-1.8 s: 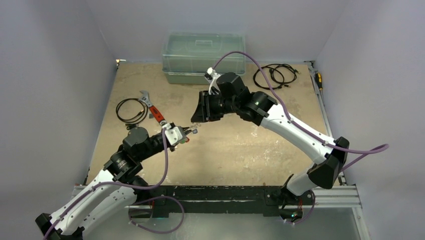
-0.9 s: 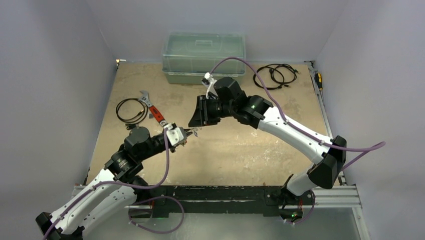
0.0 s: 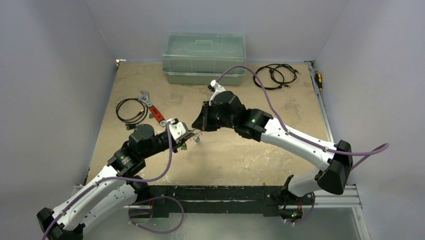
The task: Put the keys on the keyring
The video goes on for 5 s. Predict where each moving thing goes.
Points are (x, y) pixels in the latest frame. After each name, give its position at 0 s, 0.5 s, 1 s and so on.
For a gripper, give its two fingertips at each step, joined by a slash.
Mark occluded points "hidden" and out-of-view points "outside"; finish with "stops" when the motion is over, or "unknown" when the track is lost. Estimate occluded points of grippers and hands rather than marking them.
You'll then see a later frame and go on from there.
metal keyring plate with tagged keys: (190, 137) (195, 139) (199, 140) (197, 134) (196, 139) (196, 144) stops
robot's left gripper: (194, 132)/(194, 133) (197, 128)/(197, 128) (202, 125)/(202, 125) (201, 122)/(201, 123) (202, 139)/(202, 139) (202, 146)/(202, 146) stops
robot's right gripper: (193, 125)/(193, 125) (194, 119)/(194, 119) (197, 115)/(203, 116) (216, 101)/(226, 101) (206, 130)/(215, 124) (204, 145)/(210, 141) (203, 146)/(209, 142) (204, 143)/(210, 139) (205, 138)/(210, 135) (204, 140)/(209, 137) (204, 144)/(207, 141)

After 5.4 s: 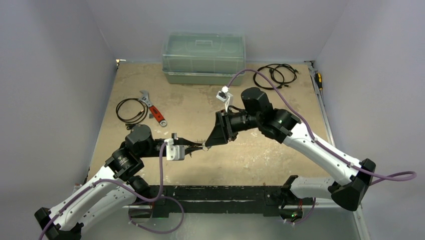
robot's right gripper: (205, 143)/(208, 141) (205, 141)/(210, 138) (211, 141)/(215, 133) (206, 144)/(211, 137) (209, 143)/(212, 137) (207, 143)/(210, 140) (208, 142)/(210, 140) (209, 141)/(211, 139) (211, 143)/(215, 138) (211, 142)/(214, 138) (209, 141)/(211, 139)

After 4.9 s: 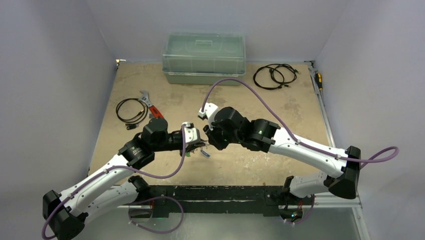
metal keyring plate with tagged keys: (196, 147) (196, 147) (197, 144) (197, 142) (199, 139) (205, 137) (214, 132) (209, 137) (205, 140) (207, 138) (202, 138)
robot's left gripper: (206, 143)/(206, 143) (206, 143)/(206, 144) (206, 140)/(206, 141) (206, 138)/(207, 138) (207, 136)/(207, 137) (206, 134)/(208, 139) (207, 130)/(208, 137) (208, 128)/(209, 131) (209, 129)/(209, 130) (209, 130)/(209, 130) (205, 129)/(205, 129)
robot's right gripper: (209, 141)/(211, 139) (210, 139)/(210, 139) (212, 135)/(212, 135) (213, 131)/(213, 131) (211, 126)/(211, 126) (216, 122)/(216, 122) (217, 118)/(217, 118) (211, 125)/(211, 125) (210, 128)/(210, 128) (210, 129)/(210, 129) (210, 130)/(217, 123)

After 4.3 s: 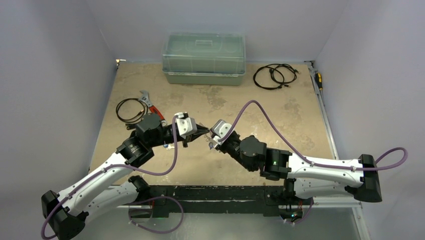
metal keyring plate with tagged keys: (209, 138) (204, 138) (199, 139) (199, 143) (200, 147) (201, 149) (199, 146) (197, 144) (199, 142) (201, 146) (203, 147)
robot's left gripper: (210, 130)/(210, 130) (207, 130)/(207, 130) (202, 130)/(202, 130) (201, 136)/(201, 136) (200, 139)/(200, 139) (199, 139)/(199, 139) (199, 140)/(199, 140) (198, 139)/(198, 139) (191, 124)/(194, 135) (192, 120)/(198, 139) (189, 120)/(196, 134)
robot's right gripper: (210, 129)/(210, 129) (207, 130)/(213, 123) (221, 135)/(227, 127) (213, 138)/(215, 129) (204, 143)/(205, 136) (201, 140)/(202, 134) (199, 139)/(200, 134) (198, 137)/(198, 137) (200, 133)/(200, 133) stops

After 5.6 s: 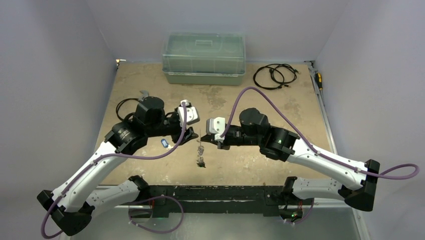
metal keyring plate with tagged keys: (201, 148) (202, 147) (202, 148) (202, 149) (203, 148) (204, 147) (205, 146) (206, 150) (206, 153) (204, 164) (203, 168)
robot's left gripper: (195, 124)/(199, 135) (193, 126)/(196, 140) (200, 134)/(201, 143) (201, 137)/(202, 139) (202, 137)/(202, 138) (205, 139)/(205, 139) (204, 140)/(204, 140) (205, 144)/(205, 144) (206, 148)/(206, 148) (203, 158)/(203, 158) (202, 162)/(202, 162)
robot's right gripper: (201, 139)/(201, 139) (201, 139)/(201, 139) (201, 138)/(201, 138) (201, 137)/(201, 137) (201, 136)/(201, 136) (202, 137)/(202, 136) (212, 128)/(218, 113) (214, 111)/(227, 98) (199, 99)/(211, 87) (177, 129)/(183, 118) (168, 143)/(172, 133)

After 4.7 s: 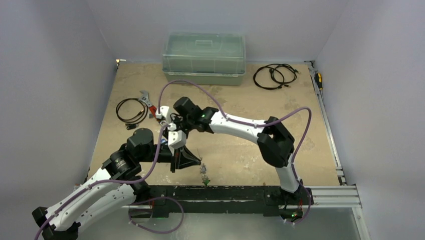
key with blue tag: (168, 145) (168, 145) hidden hidden hidden hidden (205, 138) (205, 138) (205, 138) (205, 138) (202, 135)
robot's right gripper: (170, 145)/(173, 133) (165, 142)/(171, 132) (162, 147)/(167, 139) (170, 142)/(172, 139) (194, 134)/(196, 132) (198, 133)/(207, 125) (195, 130)/(204, 126) (199, 136)/(205, 134) (203, 133)/(206, 133) stops

